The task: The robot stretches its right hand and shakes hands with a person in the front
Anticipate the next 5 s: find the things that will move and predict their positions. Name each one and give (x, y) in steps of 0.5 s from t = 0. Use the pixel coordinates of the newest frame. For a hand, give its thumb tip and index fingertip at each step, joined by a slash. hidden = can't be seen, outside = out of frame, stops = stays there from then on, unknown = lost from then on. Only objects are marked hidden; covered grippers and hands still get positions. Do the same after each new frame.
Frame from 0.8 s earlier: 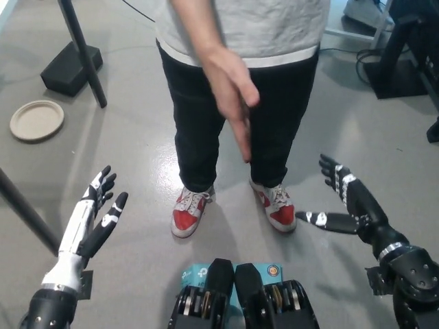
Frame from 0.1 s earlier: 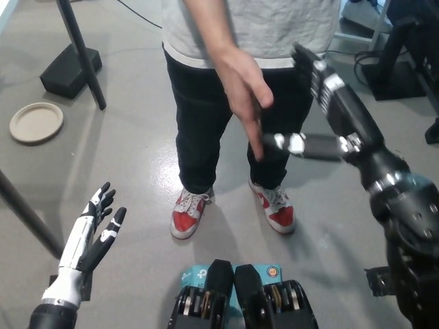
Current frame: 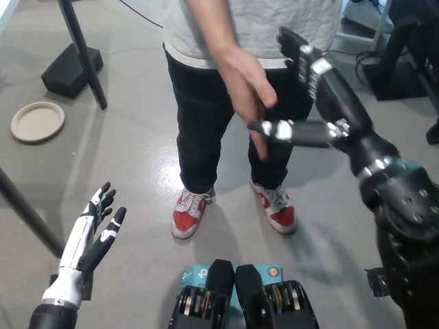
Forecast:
left robot hand: (123, 208)/(109, 182) (123, 208)/(108, 182) (123, 208)/(108, 182) (123, 206)/(108, 180) (122, 204)/(108, 179) (124, 202)/(108, 175) (125, 199)/(109, 172) (125, 194)/(110, 167) (125, 193)/(109, 166) (126, 193)/(109, 165) (128, 187)/(111, 159)
right robot hand: (248, 125)/(281, 27) (218, 114)/(239, 30) (217, 100)/(239, 26) (221, 66)/(247, 12) (226, 32)/(257, 0) (230, 12)/(272, 0) (241, 69)/(251, 29) (227, 28)/(250, 7) (231, 11)/(263, 0) (240, 20)/(270, 5) (241, 71)/(247, 21)
human hand: (272, 103)/(264, 158) (288, 89)/(298, 136) (308, 57)/(300, 111) (311, 47)/(305, 84) (322, 36)/(313, 60) (342, 22)/(326, 53) (308, 54)/(311, 76) (306, 23)/(307, 43) (329, 15)/(320, 39) (341, 24)/(329, 50) (304, 48)/(316, 72)

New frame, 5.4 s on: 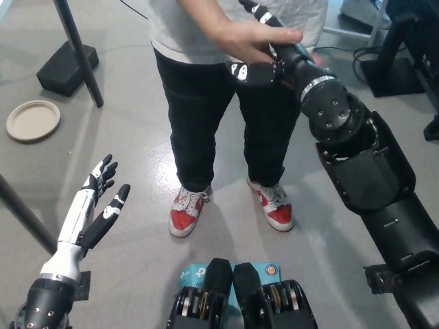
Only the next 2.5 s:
left robot hand: (128, 184)/(111, 155) (127, 184)/(111, 154) (125, 185)/(109, 156) (121, 191)/(110, 164) (112, 199)/(109, 173) (114, 201)/(110, 174)
right robot hand: (227, 65)/(239, 0) (250, 92)/(278, 0) (306, 173)/(335, 96) (306, 216)/(332, 158) (306, 222)/(331, 164) (304, 223)/(329, 165)
human hand: (301, 36)/(319, 62) (252, 36)/(266, 119) (168, 93)/(162, 114) (14, 71)/(3, 81) outside outside

